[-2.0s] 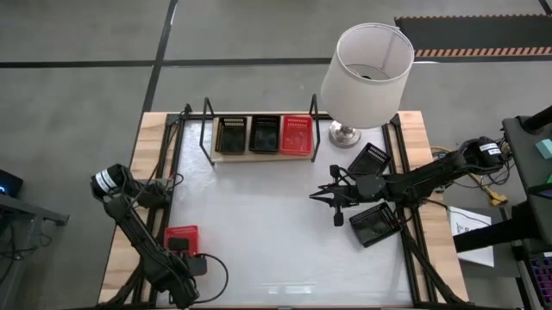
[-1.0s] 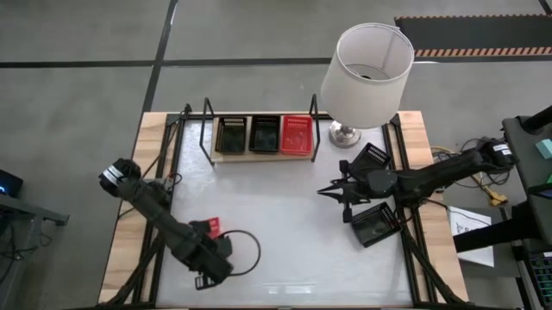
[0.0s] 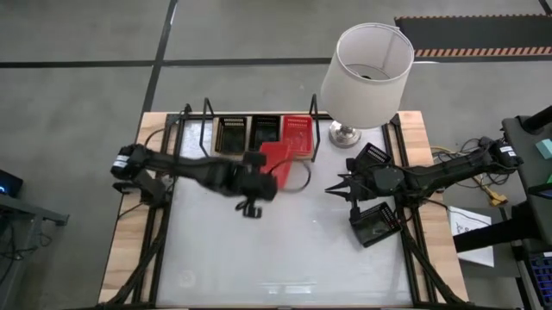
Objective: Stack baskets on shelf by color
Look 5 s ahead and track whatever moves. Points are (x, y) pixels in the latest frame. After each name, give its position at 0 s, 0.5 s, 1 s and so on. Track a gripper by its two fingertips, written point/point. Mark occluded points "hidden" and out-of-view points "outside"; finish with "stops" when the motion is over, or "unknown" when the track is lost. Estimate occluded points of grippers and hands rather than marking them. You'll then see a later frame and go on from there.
red plastic basket: (274, 165) (289, 129) (294, 125) (294, 127) (295, 130) (296, 133) stops
robot's left gripper: (267, 185)/(267, 185) (282, 149)/(282, 149) (290, 143)/(290, 143) (290, 142)/(290, 142) (289, 143)/(290, 144) (291, 141)/(292, 143) (292, 145)/(292, 148) (280, 176)/(280, 179) (262, 172)/(262, 175) (254, 173)/(254, 176) (253, 175)/(253, 178)
robot's right gripper: (325, 191)/(325, 191) (325, 191)/(325, 191) (325, 191)/(325, 191) (325, 191)/(325, 191) (325, 192)/(325, 191) (325, 191)/(325, 191) (326, 192)/(326, 192) (316, 185)/(316, 185) (301, 162)/(301, 162) (294, 146)/(294, 146) (294, 142)/(294, 142)

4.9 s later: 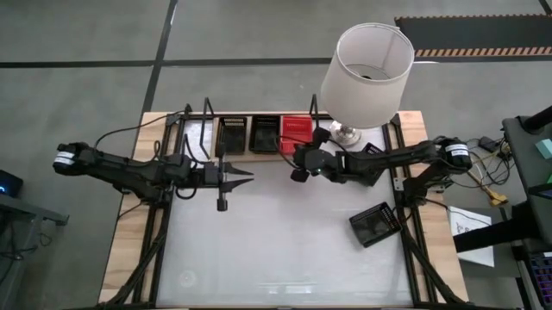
robot's left gripper: (253, 175)/(253, 178) (253, 175)/(253, 178) (253, 175)/(253, 178) (258, 181)/(258, 183) (281, 173)/(281, 173) (283, 156)/(283, 156) (282, 149)/(282, 149) (281, 147)/(281, 147) (282, 150)/(282, 150) (286, 148)/(286, 148) (279, 156)/(279, 156)
robot's right gripper: (293, 143)/(293, 143) (295, 141)/(296, 141) (289, 155)/(289, 155) (308, 172)/(308, 172) (319, 192)/(319, 192) (329, 193)/(329, 193) (329, 194)/(329, 194) (329, 194)/(329, 194) (329, 194)/(329, 194) (329, 194)/(329, 194) (314, 185)/(314, 185)

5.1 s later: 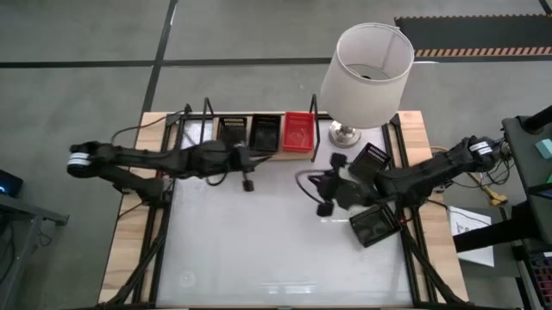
robot's left gripper: (272, 155)/(272, 155) (244, 154)/(244, 154) (237, 153)/(237, 153) stops
robot's right gripper: (308, 178)/(308, 178) (271, 139)/(271, 139) (277, 125)/(277, 125) (285, 127)/(285, 127) (288, 132)/(288, 132) (283, 134)/(283, 134) (295, 147)/(295, 147) (296, 147)/(296, 147) (290, 162)/(290, 162) (285, 153)/(285, 153) (283, 153)/(283, 153)

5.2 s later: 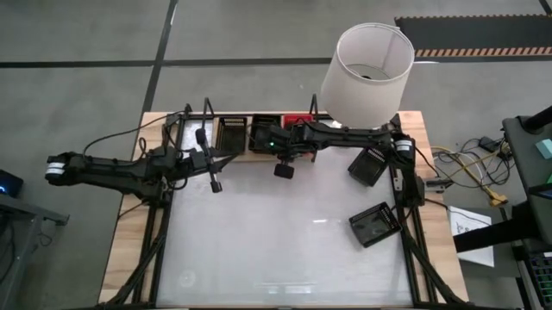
robot's left gripper: (239, 153)/(239, 153) (256, 164)/(256, 164) (247, 146)/(247, 146) (248, 144)/(248, 144) (248, 144)/(248, 144) (246, 142)/(246, 142) (247, 145)/(247, 145) (248, 146)/(248, 146) (251, 147)/(251, 147) (242, 147)/(242, 147) (268, 146)/(268, 146)
robot's right gripper: (279, 153)/(279, 152) (291, 175)/(291, 175) (311, 192)/(311, 192) (315, 192)/(315, 192) stops

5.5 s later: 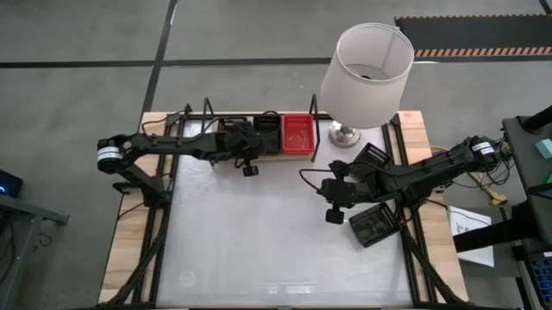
black plastic basket: (369, 164) (369, 164) (369, 164) (369, 164) (369, 164) (369, 164) (369, 165) (364, 171) (336, 186) (291, 184) (263, 156)
robot's left gripper: (261, 148)/(261, 148) (263, 146)/(263, 146) (239, 148)/(239, 148) (241, 139)/(241, 139) (248, 142)/(248, 142) (251, 160)/(251, 160) (250, 162)/(250, 162) (247, 160)/(247, 160) (235, 159)/(235, 159) (233, 161)/(233, 161) (224, 158)/(224, 158)
robot's right gripper: (316, 193)/(316, 193) (316, 192)/(316, 192) (318, 194)/(318, 194) (318, 194)/(318, 194) (340, 186)/(341, 185) (349, 185)/(356, 179) (355, 186)/(363, 180) (356, 186)/(356, 185) (338, 206)/(338, 205) (298, 207)/(298, 207) (271, 171)/(271, 171)

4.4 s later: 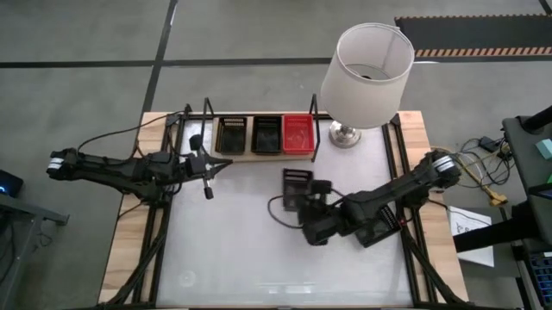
black plastic basket: (298, 190) (265, 158) (254, 149) (242, 140) (231, 132) (232, 135) stops
robot's left gripper: (233, 161)/(233, 161) (227, 159)/(227, 159) (211, 155)/(211, 155) (206, 156)/(206, 156) (206, 158)/(206, 158) (206, 158)/(206, 158) (206, 158)/(206, 158) (206, 159)/(206, 159) (213, 162)/(213, 162) (233, 170)/(233, 170) (236, 165)/(236, 165)
robot's right gripper: (306, 209)/(306, 209) (275, 179)/(275, 179) (255, 147)/(255, 147) (239, 140)/(239, 140) (236, 144)/(236, 144) (236, 146)/(237, 142) (237, 146)/(238, 144) (237, 150)/(239, 144) (259, 161)/(259, 159) (290, 194)/(290, 194) (302, 208)/(302, 207)

